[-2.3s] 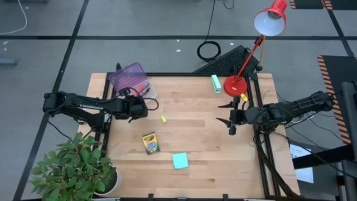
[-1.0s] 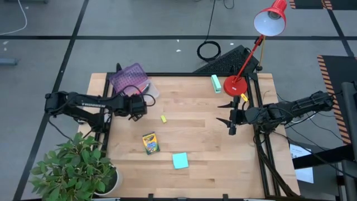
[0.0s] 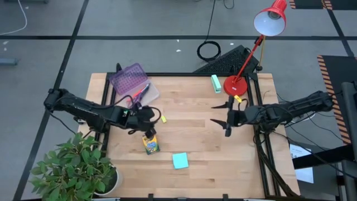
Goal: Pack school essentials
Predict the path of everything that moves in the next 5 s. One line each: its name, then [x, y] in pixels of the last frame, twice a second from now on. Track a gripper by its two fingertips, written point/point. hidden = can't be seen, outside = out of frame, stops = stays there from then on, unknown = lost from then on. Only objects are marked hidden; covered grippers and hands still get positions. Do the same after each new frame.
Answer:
robot's left gripper: [154, 115]/[158, 122] [157, 115]/[161, 123] [162, 119]/[164, 126] [164, 116]/[167, 123] [163, 115]/[168, 125] [162, 114]/[167, 123] [163, 116]/[166, 121] [165, 119]/[167, 123] [162, 116]/[167, 119] stops
robot's right gripper: [211, 118]/[212, 108] [201, 121]/[201, 110] stops

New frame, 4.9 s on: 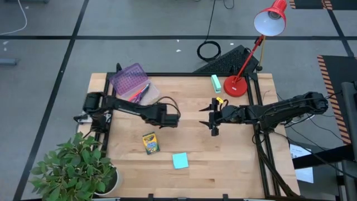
robot's left gripper: [158, 116]/[166, 119] [159, 117]/[168, 120] [160, 121]/[168, 122] [163, 119]/[167, 120] [162, 119]/[165, 120] [162, 120]/[166, 121] [162, 119]/[165, 120] [158, 112]/[161, 113] [152, 99]/[155, 101] [149, 92]/[152, 95] [148, 93]/[150, 95]

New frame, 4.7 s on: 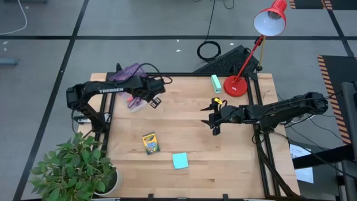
robot's left gripper: [147, 93]/[149, 95] [150, 92]/[152, 95] [148, 91]/[150, 94] [148, 90]/[152, 96] [163, 97]/[167, 103] [178, 124]/[179, 130] [180, 142]/[181, 147] [180, 151]/[181, 156] [180, 149]/[181, 154] stops
robot's right gripper: [200, 120]/[200, 110] [200, 120]/[200, 110] [200, 120]/[200, 110] [200, 120]/[200, 110] [201, 122]/[202, 112] [205, 148]/[202, 138] [206, 167]/[202, 157] [202, 166]/[198, 157] [198, 164]/[195, 156] [200, 166]/[196, 159] [201, 168]/[195, 162]

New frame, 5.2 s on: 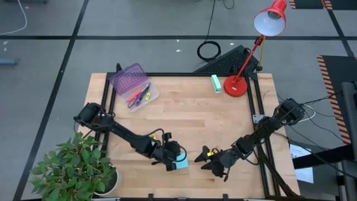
robot's left gripper: [180, 149]/[181, 154] [179, 153]/[179, 158] [177, 158]/[178, 163] [174, 156]/[175, 161] [174, 155]/[175, 160] [176, 157]/[176, 158] stops
robot's right gripper: [201, 169]/[195, 163] [199, 168]/[193, 161] [192, 167]/[186, 162] [192, 168]/[185, 164] [190, 169]/[183, 166] [190, 169]/[183, 166] [190, 169]/[183, 165] [187, 173]/[181, 165] [185, 171]/[180, 162] [186, 164]/[182, 157] [189, 163]/[184, 156]

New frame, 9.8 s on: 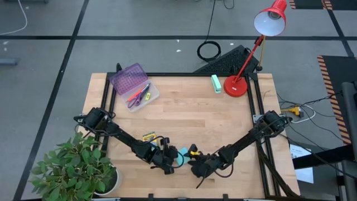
turquoise sticky note pad: [182, 156] [182, 156] [183, 155] [183, 154] [183, 153] [188, 147] stops
robot's left gripper: [176, 155]/[176, 155] [176, 155]/[176, 155] [176, 155]/[176, 155] [177, 155]/[177, 155] [177, 154]/[178, 157] [180, 148]/[182, 160] [185, 144]/[188, 155] [187, 149]/[188, 150] stops
robot's right gripper: [190, 159]/[186, 153] [193, 157]/[188, 151] [193, 156]/[190, 152] [193, 156]/[191, 154] [192, 155]/[192, 154] [191, 151]/[190, 150] [191, 150]/[190, 149] [191, 149]/[190, 148] [192, 153]/[193, 140] [190, 148]/[191, 138] [192, 146]/[192, 143]

